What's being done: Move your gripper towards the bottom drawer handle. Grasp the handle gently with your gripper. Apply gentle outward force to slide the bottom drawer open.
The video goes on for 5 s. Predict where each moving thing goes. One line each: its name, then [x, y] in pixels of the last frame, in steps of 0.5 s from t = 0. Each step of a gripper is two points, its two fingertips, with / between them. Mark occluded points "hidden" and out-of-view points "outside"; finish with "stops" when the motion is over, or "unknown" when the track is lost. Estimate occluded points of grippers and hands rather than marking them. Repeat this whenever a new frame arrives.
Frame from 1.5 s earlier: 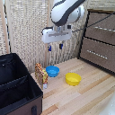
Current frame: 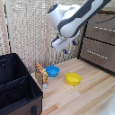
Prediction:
brown fabric drawer: [99, 55] [99, 55] [99, 55] [99, 55] [99, 55] [99, 55] [99, 55] [98, 55] [98, 56] [97, 57] [95, 58]
gripper: [74, 45]/[67, 52] [79, 48]/[72, 56] [82, 51]/[77, 60] [85, 53]/[81, 61] [95, 51]/[91, 60] [103, 50]/[99, 58] [102, 49]/[98, 57] [101, 52]/[98, 58] [99, 54]/[98, 55] [93, 56]/[93, 57] [87, 58]/[87, 60]

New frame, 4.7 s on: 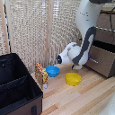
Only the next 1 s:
brown fabric drawer: [96, 57] [94, 59] [92, 59]
gripper: [90, 57]/[90, 58] [86, 59]/[85, 60] [79, 62]/[78, 63]

